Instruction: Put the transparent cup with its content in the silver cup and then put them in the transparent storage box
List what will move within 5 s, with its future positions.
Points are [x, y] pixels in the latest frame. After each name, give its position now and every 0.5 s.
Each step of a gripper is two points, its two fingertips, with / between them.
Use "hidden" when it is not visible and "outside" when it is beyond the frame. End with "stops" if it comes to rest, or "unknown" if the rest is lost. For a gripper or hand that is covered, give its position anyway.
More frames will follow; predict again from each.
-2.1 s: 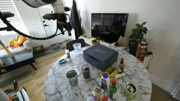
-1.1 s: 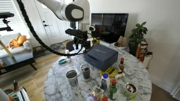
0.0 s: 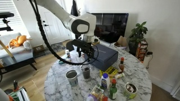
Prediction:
transparent cup with dark contents: [86, 71] [86, 71] [86, 71] [86, 71] [87, 71] [88, 68] [84, 62] [77, 61] [70, 64] [70, 67] [72, 69]
gripper: [89, 61]/[80, 57] [93, 66]/[84, 62] [93, 69]/[85, 65] [91, 71]/[86, 69] [90, 69]/[90, 69] [93, 66]/[92, 66] [90, 60]/[89, 59] [81, 58]/[81, 58] [74, 62]/[74, 62] [75, 65]/[75, 65] [78, 68]/[77, 68]

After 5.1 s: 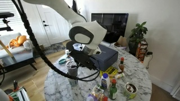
transparent cup with dark contents: [72, 69] [72, 71] [72, 73] [73, 75] [73, 76] stops
gripper: [78, 68]/[77, 68] [77, 70]/[76, 70] [77, 72]/[76, 71] [78, 73]/[75, 71] [82, 74]/[73, 69] [83, 75]/[73, 70] [80, 79]/[71, 74] [78, 83]/[70, 77] [77, 81]/[70, 77] [80, 80]/[71, 74] [78, 78]/[74, 75]

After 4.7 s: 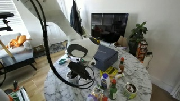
transparent cup with dark contents: [73, 77] [72, 77] [73, 73] [73, 69] [74, 65] [73, 65] [73, 62] [70, 62] [66, 62] [64, 63] [66, 65]
silver cup: [73, 78] [73, 78] [73, 74] [74, 70] [74, 66] [73, 65] [73, 63] [70, 63] [66, 63] [64, 64] [66, 66]
gripper: [79, 79]/[72, 74] [78, 77]/[75, 75] [77, 76]/[77, 76] [78, 72]/[78, 72] [79, 66]/[78, 65] [78, 64]/[78, 64] [78, 62]/[77, 62] [75, 55]/[75, 54] [69, 56]/[68, 56] [68, 62]/[68, 61] [71, 63]/[70, 63]

